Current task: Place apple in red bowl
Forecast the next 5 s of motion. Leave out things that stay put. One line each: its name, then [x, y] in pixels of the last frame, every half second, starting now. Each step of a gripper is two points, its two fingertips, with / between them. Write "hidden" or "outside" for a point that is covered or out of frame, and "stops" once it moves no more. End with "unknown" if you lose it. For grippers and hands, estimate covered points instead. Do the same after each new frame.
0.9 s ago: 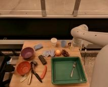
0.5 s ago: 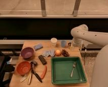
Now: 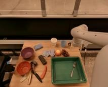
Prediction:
robot's right gripper: [72, 50]/[82, 49] [72, 50]/[82, 49] [72, 50]/[82, 49] [71, 49]/[80, 48] [62, 47]/[70, 45] [59, 47]/[67, 45] [57, 48]/[64, 46] [57, 50]/[64, 48] [56, 51]/[63, 49] [55, 53]/[62, 51] [57, 53]/[60, 52]

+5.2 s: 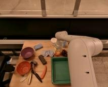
orange-red apple: [58, 53] [59, 50] [55, 45] [50, 45] [49, 45] [43, 50] [35, 55] [29, 57] [29, 58] [27, 62] [26, 67]
robot's right gripper: [58, 53]/[59, 52] [60, 49]/[60, 49] [55, 44]/[56, 44] [51, 44]/[51, 44] [50, 45]/[51, 44] [45, 48]/[45, 48] [36, 54]/[36, 53] [31, 55]/[31, 55] [29, 56]/[30, 56] [25, 61]/[26, 60] [24, 68]/[29, 61]

